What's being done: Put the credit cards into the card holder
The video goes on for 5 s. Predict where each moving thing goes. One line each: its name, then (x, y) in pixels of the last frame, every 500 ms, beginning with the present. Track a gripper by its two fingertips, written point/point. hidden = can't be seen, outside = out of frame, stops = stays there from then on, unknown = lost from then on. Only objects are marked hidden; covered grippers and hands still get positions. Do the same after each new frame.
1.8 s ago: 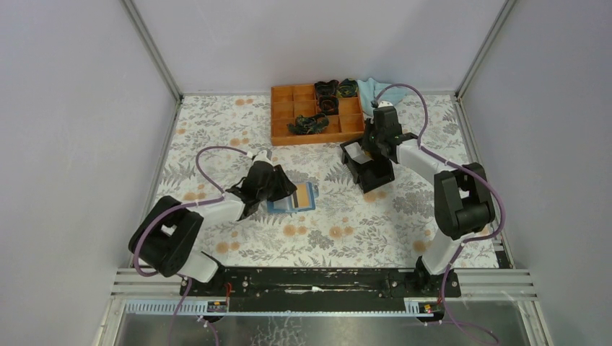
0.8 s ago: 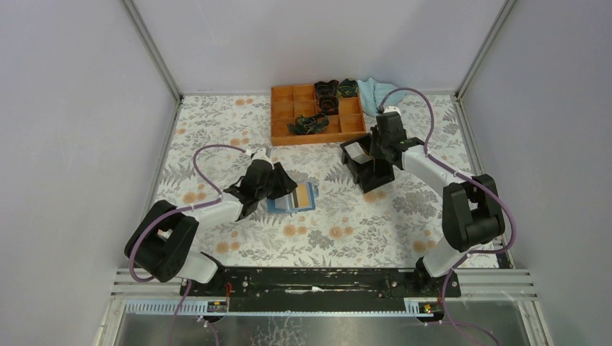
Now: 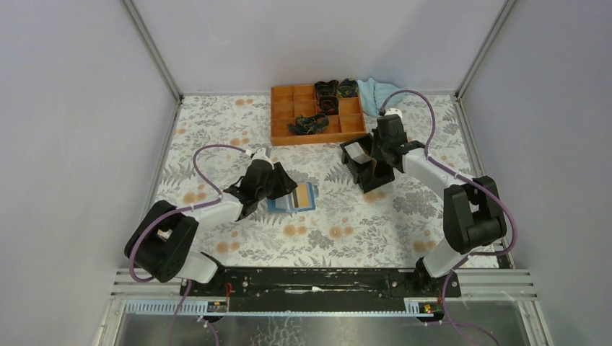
gold credit card: (374, 166) (375, 169) (371, 165) (364, 157) (335, 177) (319, 191) (308, 197) (301, 196) (298, 197) stops
robot's right gripper: (376, 152)/(376, 152) (377, 161)/(378, 161) (379, 163)/(379, 163) (368, 150)/(368, 150) (335, 173)/(335, 173) (319, 182)/(319, 182) (309, 191)/(309, 191) (301, 189)/(301, 189) (296, 190)/(296, 190) stops

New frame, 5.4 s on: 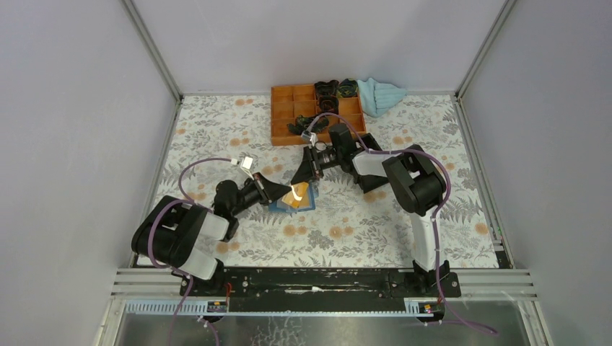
gold credit card: (295, 195) (294, 195) (290, 191) (287, 186) (286, 184) (285, 183) (287, 182) (299, 185) (311, 188) (314, 189) (316, 190)
robot's left gripper: (291, 185)/(291, 185) (288, 187)/(288, 187) (285, 183)/(285, 183) (279, 179)/(279, 179) (278, 176)/(278, 176) (278, 175)/(278, 175) (277, 175)/(277, 175) (278, 179)/(280, 177) (283, 178)/(287, 177) (293, 191)/(297, 190) (290, 195)/(295, 194)
robot's right gripper: (292, 183)/(293, 183) (296, 180)/(298, 181) (302, 178)/(304, 179) (297, 181)/(300, 182) (292, 183)/(294, 184) (289, 182)/(291, 183) (289, 182)/(289, 182) (293, 179)/(293, 179) (314, 188)/(314, 188) (321, 192)/(321, 192) (319, 191)/(319, 191)

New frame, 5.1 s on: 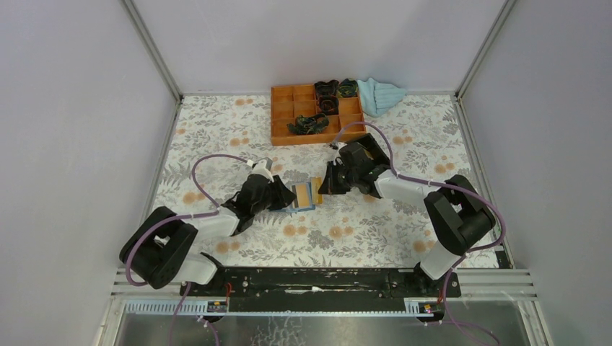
robot's left gripper: (290, 195)/(295, 194) (290, 195)/(295, 194) (290, 195)/(295, 194) (289, 194)/(294, 193) (290, 195)/(295, 194) (290, 195)/(295, 194) (290, 195)/(295, 194) (289, 195)/(294, 195) (286, 199)/(290, 198) (282, 202)/(286, 200) (280, 202)/(284, 201)

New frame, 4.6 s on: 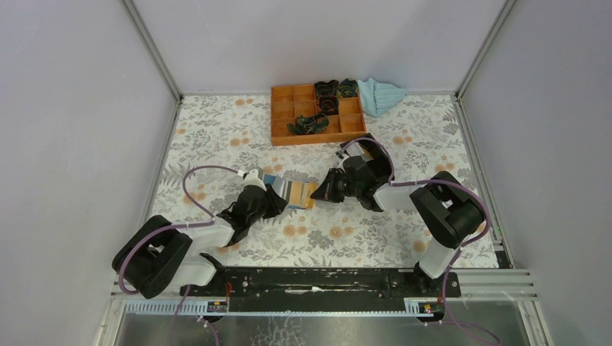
gold credit card: (307, 196) (307, 195) (308, 193) (309, 193) (310, 190) (312, 188) (315, 182) (317, 177) (317, 181) stops
robot's left gripper: (281, 201)/(286, 200) (280, 202)/(284, 201) (276, 197)/(281, 196) (278, 191)/(283, 189) (271, 186)/(276, 184) (267, 192)/(272, 190) (277, 196)/(282, 195) stops
robot's right gripper: (312, 196)/(312, 196) (308, 194)/(308, 194) (312, 194)/(312, 194) (312, 195)/(312, 195) (313, 196)/(313, 196) (316, 188)/(316, 188) (319, 182)/(319, 182) (321, 178)/(321, 178) (319, 181)/(319, 181) stops

